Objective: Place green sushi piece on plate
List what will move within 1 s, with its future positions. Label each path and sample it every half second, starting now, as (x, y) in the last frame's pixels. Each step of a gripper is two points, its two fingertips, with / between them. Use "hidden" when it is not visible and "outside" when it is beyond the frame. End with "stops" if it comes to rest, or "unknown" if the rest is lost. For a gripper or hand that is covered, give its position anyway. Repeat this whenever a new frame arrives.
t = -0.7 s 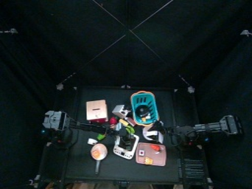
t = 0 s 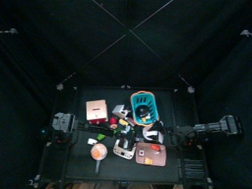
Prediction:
sushi piece with red center: (140, 140) (143, 145) (146, 148)
robot's left gripper: (140, 138)/(139, 145) (142, 144)/(140, 150) (143, 143)/(141, 152)

